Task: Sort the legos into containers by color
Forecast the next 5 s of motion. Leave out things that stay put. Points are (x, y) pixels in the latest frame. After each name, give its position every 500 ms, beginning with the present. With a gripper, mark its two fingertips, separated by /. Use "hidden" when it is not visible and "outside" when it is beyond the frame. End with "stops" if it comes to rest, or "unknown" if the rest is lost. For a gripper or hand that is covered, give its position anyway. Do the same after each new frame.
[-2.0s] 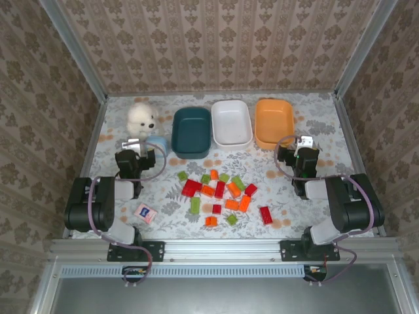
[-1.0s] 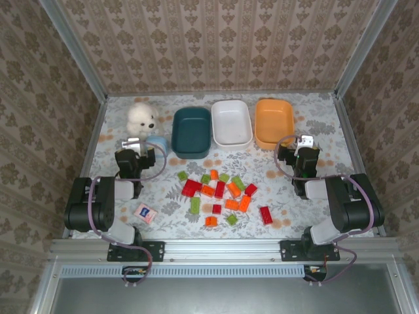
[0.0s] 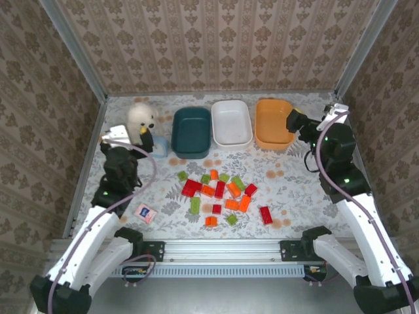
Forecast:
long red lego brick: (266, 215) (266, 215) (266, 215) (266, 210) (266, 183) (267, 157) (267, 135) (266, 135) hidden (266, 135) (266, 135)
robot's left gripper: (114, 136)/(141, 130) (169, 170)/(191, 175) (173, 182)/(194, 189) (174, 182)/(194, 190) (182, 160)/(204, 166) (191, 136)/(212, 135) (206, 135)/(223, 132) (186, 144)/(204, 139) (173, 176)/(189, 168) (176, 180)/(190, 174) (177, 180)/(186, 177)
robot's right gripper: (295, 111)/(321, 118) (260, 210)/(283, 207) (259, 220)/(278, 218) (259, 219)/(268, 218) (261, 160)/(269, 161) (264, 130)/(271, 132) (261, 137)/(273, 140) (261, 109)/(279, 113) (226, 170)/(241, 166) stops

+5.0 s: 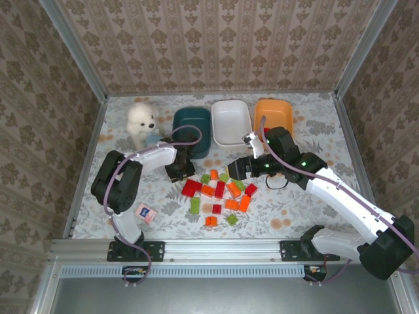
small green lego brick: (183, 175) hidden (188, 135) (187, 141) (187, 142) (187, 142) (187, 142) (187, 142) (187, 142) hidden hidden
small red lego brick: (251, 190) (251, 190) (251, 190) (251, 190) (251, 190) (251, 190) (251, 190) (251, 190) (257, 172) (272, 127) (278, 137)
robot's left gripper: (177, 180)/(186, 177) (177, 165)/(184, 164) (183, 137)/(190, 136) (183, 144)/(191, 143) (181, 143)/(194, 142) (187, 121)/(207, 120) (184, 152)/(201, 154) (184, 156)/(200, 157) (186, 155)/(202, 156) (197, 140)/(213, 140) (202, 141)/(219, 143)
robot's right gripper: (227, 171)/(240, 167) (229, 167)/(242, 163) (230, 146)/(245, 146) (233, 145)/(249, 147) (243, 153)/(260, 155) (251, 177)/(267, 185) (249, 186)/(261, 196) (248, 188)/(256, 195) (255, 168)/(260, 172) (272, 124)/(278, 127) (276, 135)/(282, 138)

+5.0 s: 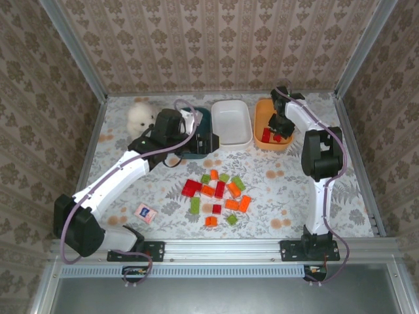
robot's left gripper: (202, 141)/(219, 142) (203, 153)/(219, 156) (203, 181)/(217, 190) (200, 219)/(217, 225) (203, 222)/(224, 224) (202, 222)/(220, 224) (206, 223)/(217, 225) (205, 219)/(215, 221) (207, 156)/(217, 156) (225, 129)/(233, 129) (226, 134)/(234, 134)
robot's right gripper: (276, 135)/(282, 137) (272, 132)/(283, 138) (260, 119)/(275, 123) (252, 168)/(266, 169) (253, 178)/(266, 178) (258, 179)/(271, 178) (260, 175)/(272, 176) (260, 174)/(272, 174) (262, 150)/(274, 154) (255, 134)/(266, 141) (255, 132)/(266, 140)

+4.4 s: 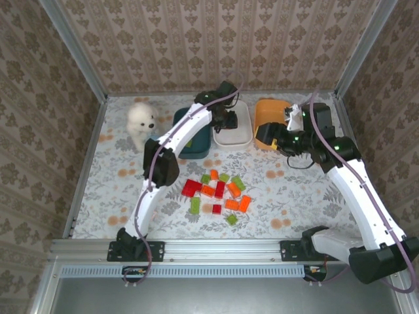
long orange lego brick: (234, 190) (234, 190) (234, 190) (234, 190) (234, 190) (234, 190) hidden (234, 190) (234, 190) hidden (226, 131)
robot's left gripper: (224, 128)/(232, 127) (226, 133)/(234, 133) (226, 141)/(235, 140) (224, 141)/(237, 141) (226, 122)/(240, 120) (183, 114)/(199, 108) (172, 168)/(187, 163) (172, 168)/(186, 164) (172, 168)/(186, 164) (183, 166)/(197, 161) (187, 158)/(202, 154)
robot's right gripper: (255, 135)/(267, 143) (255, 132)/(266, 140) (255, 132)/(267, 140) (257, 136)/(269, 143) (258, 144)/(273, 149) (241, 176)/(255, 174) (232, 199)/(246, 194) (230, 196)/(242, 191) (233, 194)/(239, 191) (232, 148)/(239, 147) (223, 134)/(229, 134)

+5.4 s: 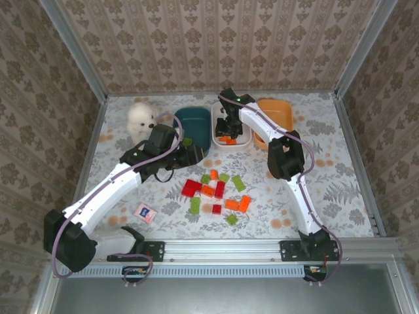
long green lego brick: (195, 205) (195, 205) (195, 205) (195, 205) (195, 205) (195, 205) (195, 205) (195, 164) (196, 136) (199, 142) (200, 145)
robot's left gripper: (185, 160)/(200, 156) (181, 162)/(196, 158) (173, 165)/(188, 161) (171, 188)/(185, 186) (182, 206)/(197, 207) (188, 206)/(201, 207) (193, 207)/(200, 207) (192, 160)/(199, 160) (197, 132)/(203, 132) (196, 145)/(202, 144) (193, 144)/(204, 143)
robot's right gripper: (220, 137)/(227, 138) (217, 135)/(229, 136) (214, 120)/(227, 119) (225, 179)/(236, 174) (236, 183)/(249, 179) (241, 180)/(254, 177) (242, 178)/(255, 176) (245, 161)/(258, 160) (232, 151)/(244, 152) stops

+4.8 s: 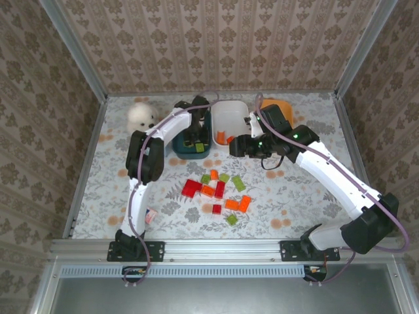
small red lego brick: (188, 192) hidden hidden hidden (188, 192) (188, 192) (187, 195) (187, 196) (211, 174) (243, 148) (274, 121)
robot's left gripper: (194, 146)/(204, 145) (183, 130)/(196, 126) (142, 162)/(155, 154) (132, 176)/(145, 168) (131, 179)/(144, 171) (131, 179)/(144, 171) (133, 178)/(145, 170) (132, 193)/(145, 185) (134, 197)/(146, 189) (167, 161)/(179, 156) (193, 142)/(205, 137)
robot's right gripper: (231, 151)/(244, 152) (216, 172)/(230, 168) (187, 203)/(205, 196) (177, 199)/(197, 198) (179, 192)/(199, 191) (175, 194)/(194, 189) (180, 201)/(194, 195) (184, 199)/(193, 194) (188, 195)/(194, 192) (242, 130)/(249, 131) (271, 121)/(277, 123)

